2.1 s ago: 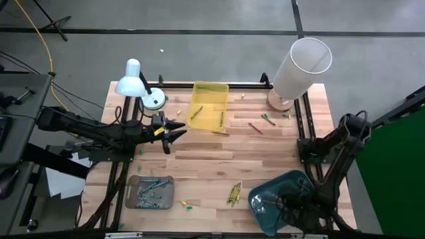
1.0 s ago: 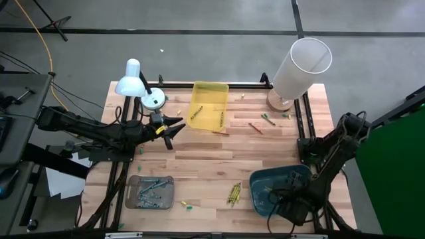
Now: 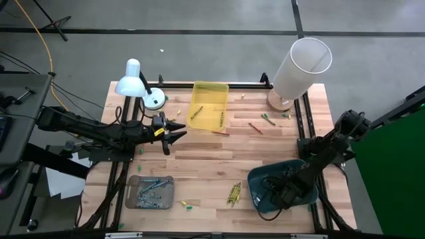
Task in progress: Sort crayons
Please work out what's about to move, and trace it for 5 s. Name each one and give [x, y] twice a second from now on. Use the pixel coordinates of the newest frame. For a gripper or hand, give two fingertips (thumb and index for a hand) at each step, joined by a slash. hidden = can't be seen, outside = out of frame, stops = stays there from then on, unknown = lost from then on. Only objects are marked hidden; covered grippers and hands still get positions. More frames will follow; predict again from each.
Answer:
yellow crayon: hidden hidden hidden [265, 180] [237, 150] [221, 126] [212, 118] [202, 117] [200, 119] [199, 115] [199, 109]
robot's left gripper: [186, 127]/[187, 132] [186, 126]/[187, 131] [180, 125]/[180, 130] [185, 132]/[185, 139] [197, 138]/[196, 145] [198, 113]/[199, 119] [200, 118]/[200, 123] [200, 115]/[200, 121] [202, 116]/[203, 122] [202, 114]/[202, 114] [204, 106]/[204, 106]
robot's right gripper: [273, 189]/[276, 183] [275, 186]/[275, 185] [277, 187]/[277, 187] [269, 181]/[269, 181] [232, 158]/[232, 158] [224, 121]/[224, 121] [211, 120]/[211, 120] [202, 119]/[202, 119] [200, 121]/[200, 121] [201, 120]/[201, 117] [218, 124]/[220, 114]

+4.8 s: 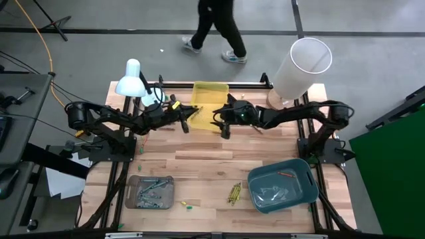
yellow crayon: [199, 109] hidden hidden hidden hidden [204, 118] stops
orange crayon: [220, 133] [220, 133] [220, 133] [220, 133] [220, 133] [220, 133] [221, 134] [223, 137] [218, 139] [207, 121] [206, 123]
robot's left gripper: [198, 107]/[198, 108] [210, 107]/[210, 107] [205, 109]/[206, 111] [203, 108]/[206, 113] [199, 119]/[201, 126] [196, 120]/[197, 127] [196, 120]/[197, 127] [185, 108]/[188, 114] [187, 110]/[189, 116] [198, 118]/[199, 124] [204, 119]/[204, 126]
robot's right gripper: [211, 122]/[213, 113] [222, 123]/[225, 114] [226, 130]/[228, 119] [229, 132]/[231, 122] [230, 143]/[230, 134] [226, 139]/[228, 130] [228, 139]/[228, 138] [231, 147]/[231, 147] [220, 138]/[220, 138] [209, 123]/[209, 123] [208, 125]/[208, 125]

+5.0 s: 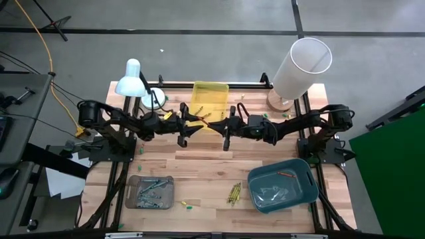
orange crayon: [206, 123] [205, 126] [205, 125] [209, 117] [210, 111] [212, 103] [213, 98] stops
robot's left gripper: [204, 119]/[204, 126] [205, 119]/[205, 126] [205, 118]/[205, 124] [205, 105]/[206, 112] [198, 97]/[200, 103] [190, 91]/[193, 97] [190, 94]/[193, 100] [191, 95]/[193, 101] [196, 94]/[199, 98] [202, 106]/[205, 110] [201, 106]/[204, 110]
robot's right gripper: [208, 125]/[208, 125] [208, 128]/[208, 128] [208, 127]/[208, 127] [209, 118]/[209, 118] [215, 110]/[215, 110] [217, 102]/[217, 102] [218, 96]/[218, 96] [215, 101]/[217, 95] [218, 105]/[219, 99] [227, 112]/[227, 104] [228, 115]/[228, 107]

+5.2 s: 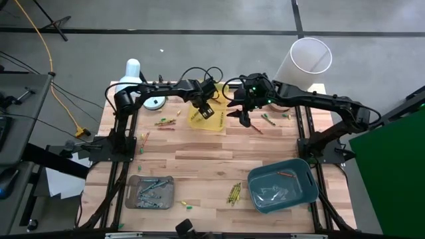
yellow-green crayon: [197, 113] [197, 113] hidden hidden hidden hidden [205, 104] [207, 107] [211, 111] stops
yellow-green crayon: [222, 119] [222, 119] [222, 119] [222, 119] [219, 120] [214, 120] [209, 121] stops
robot's left gripper: [201, 104]/[204, 109] [200, 103]/[203, 108] [200, 104]/[201, 109] [199, 107]/[201, 111] [200, 108]/[200, 108] [207, 98]/[207, 98] [211, 96]/[211, 96] [208, 106]/[208, 106] [212, 109]/[212, 109] [212, 107]/[212, 107] [213, 103]/[213, 103]
robot's right gripper: [228, 115]/[228, 107] [227, 114]/[227, 106] [227, 114]/[227, 106] [227, 114]/[227, 106] [227, 114]/[227, 106] [227, 114]/[227, 106] [228, 120]/[228, 112] [218, 121]/[218, 113] [212, 118]/[212, 109] stops

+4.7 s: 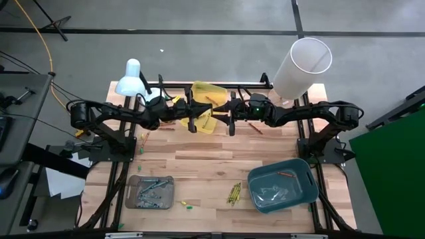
teal plastic bin: [283, 185] [283, 185] [283, 185] [283, 185] [285, 197] [285, 205] stops
yellow-green crayon: [212, 110] [213, 108] [214, 109] [224, 108] [244, 154] [255, 175] [251, 157] [245, 136] [235, 113] [224, 96] [212, 105]
red-orange crayon: [286, 175] [286, 175] [286, 175] [286, 175] hidden hidden [284, 198] stops
robot's left gripper: [212, 106]/[212, 106] [214, 104]/[214, 104] [214, 105]/[214, 105] [206, 99]/[207, 105] [196, 100]/[197, 105] [197, 95]/[199, 100] [198, 98]/[201, 103] [197, 81]/[200, 87] [195, 86]/[198, 90] [190, 64]/[193, 69] [184, 70]/[187, 74]
robot's right gripper: [211, 115]/[211, 111] [211, 115]/[211, 110] [212, 112]/[212, 111] [225, 110]/[225, 110] [253, 166]/[253, 166] [259, 175]/[259, 175] [256, 162]/[256, 162] [243, 120]/[243, 120] [236, 98]/[236, 98] [220, 98]/[221, 98] [203, 111]/[203, 111]

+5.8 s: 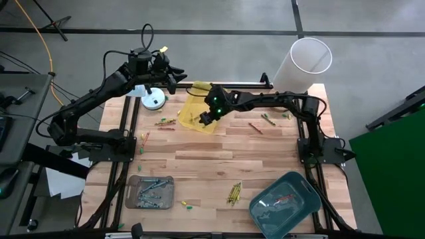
yellow-green crayon: [193, 118] [191, 119] [189, 119] [188, 119] [186, 121] stops
human hand: outside outside [191, 230]/[191, 222] [192, 225]/[191, 218] [190, 224]/[190, 218] [187, 221]/[188, 214] stops
robot's left gripper: [184, 72]/[186, 75] [198, 85]/[199, 89] [210, 100]/[209, 104] [212, 101]/[211, 106] [211, 100]/[210, 105] [215, 95]/[215, 99] [213, 98]/[213, 102] [208, 99]/[208, 103] [213, 94]/[212, 99] [213, 99]/[213, 103] [205, 103]/[204, 105]
robot's right gripper: [200, 121]/[204, 119] [230, 88]/[235, 84] [237, 85]/[242, 81] [232, 96]/[237, 91] [230, 100]/[235, 95] stops

